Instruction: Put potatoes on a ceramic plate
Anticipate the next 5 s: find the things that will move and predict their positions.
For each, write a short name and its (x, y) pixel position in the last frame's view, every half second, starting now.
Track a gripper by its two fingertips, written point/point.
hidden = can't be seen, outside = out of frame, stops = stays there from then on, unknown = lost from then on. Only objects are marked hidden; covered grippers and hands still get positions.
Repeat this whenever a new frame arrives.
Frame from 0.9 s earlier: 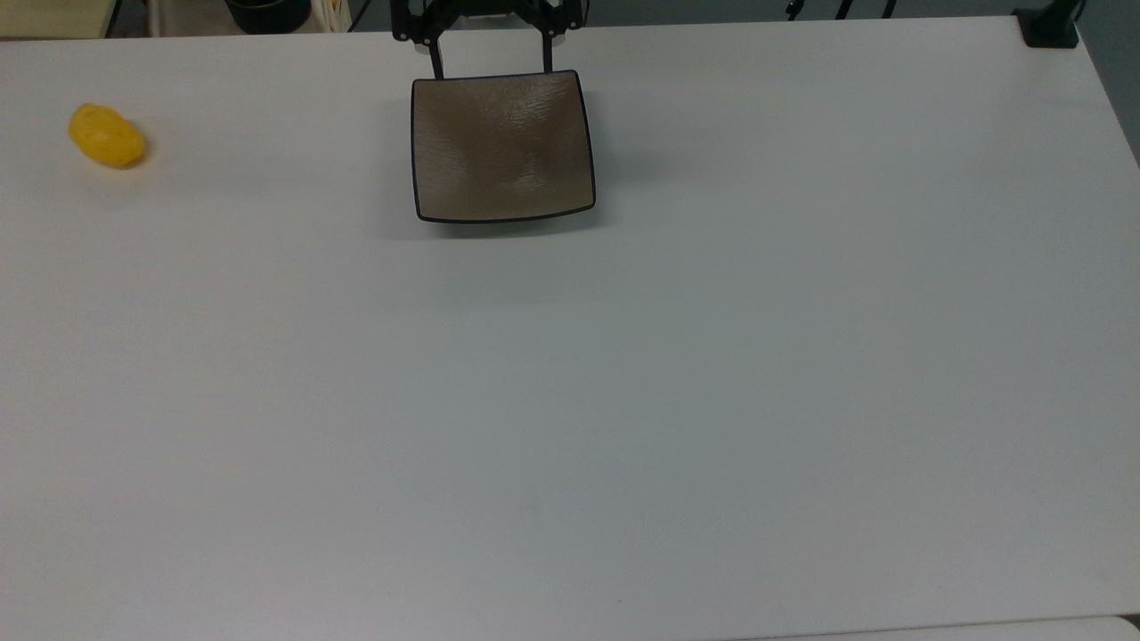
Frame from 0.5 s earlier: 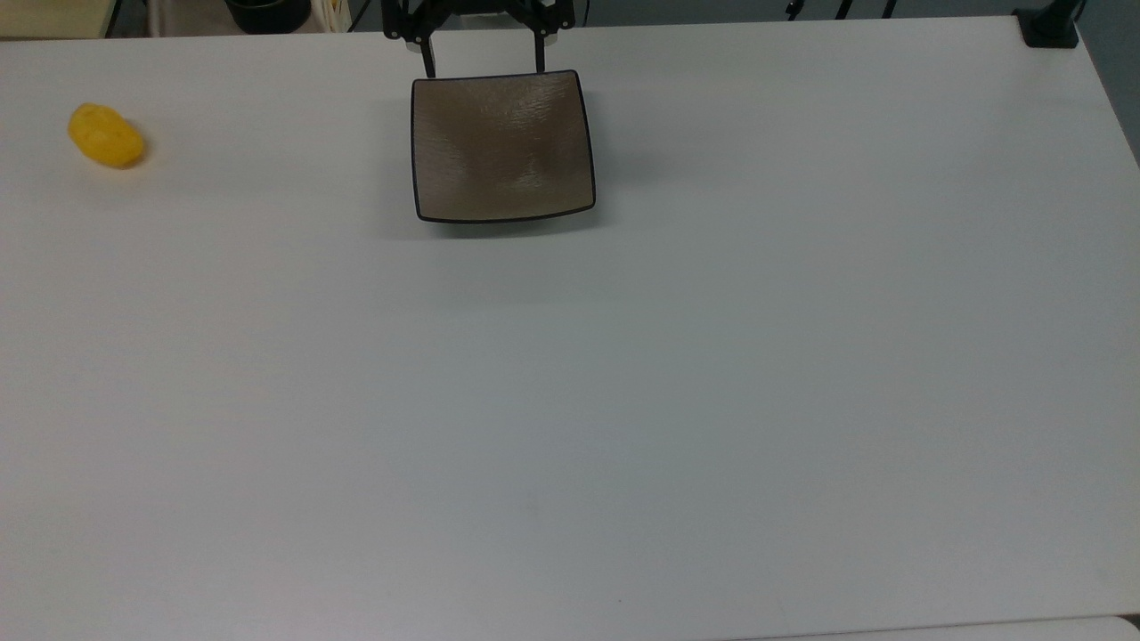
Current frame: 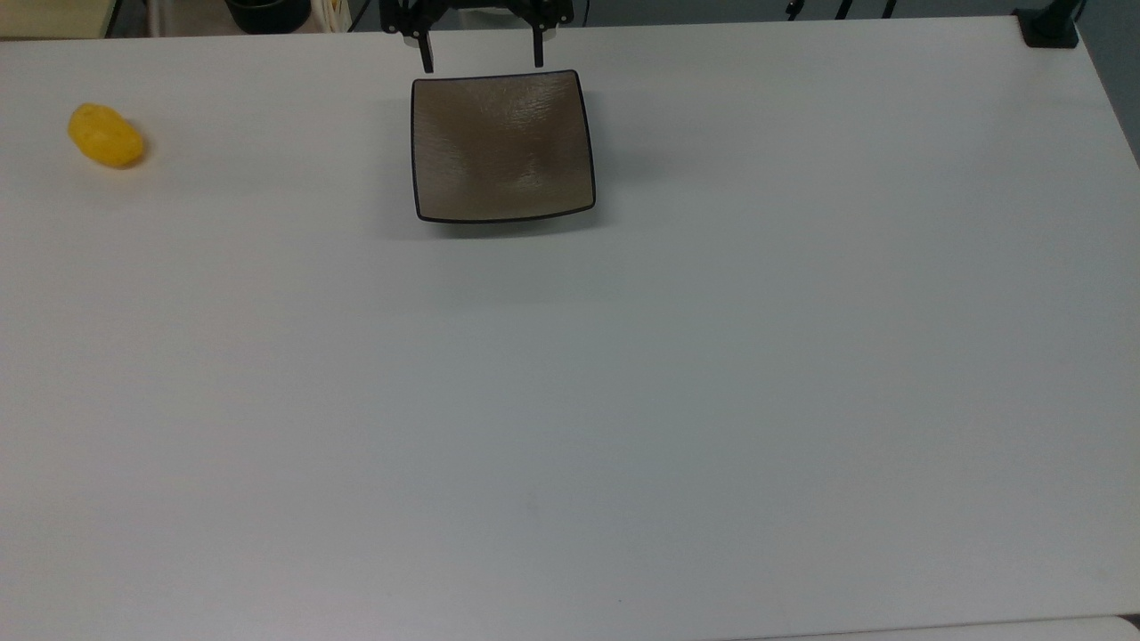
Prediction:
yellow potato: (107, 135) (107, 135) (107, 135) (107, 135) (107, 135) (107, 135) (107, 135) (107, 135) (108, 132) (99, 109) (110, 35)
gripper: (433, 70)/(531, 63) (409, 83)/(502, 55) (351, 80)/(419, 24) (244, 57)/(318, 6) (104, 62)/(180, 18) (85, 123)/(154, 84) (80, 150)/(145, 114) (92, 166)/(154, 130) (101, 162)/(142, 136) (87, 148)/(130, 122) (88, 73)/(138, 46)

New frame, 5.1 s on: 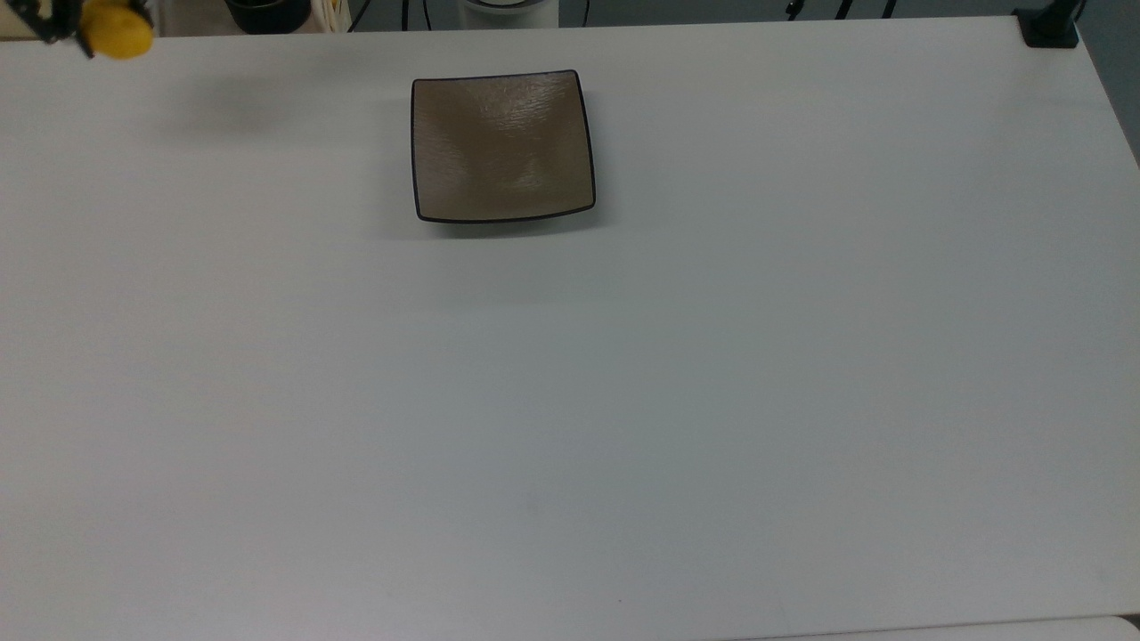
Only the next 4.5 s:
yellow potato: (112, 25) hidden (395, 14) (447, 73) (484, 125) (497, 154) stops
gripper: (98, 59)/(149, 32) outside (359, 27)/(416, 14) (429, 98)/(482, 89) (469, 137)/(519, 130) (465, 155)/(527, 147) (455, 154)/(530, 144) (433, 99)/(525, 100) outside (411, 17)/(514, 15)

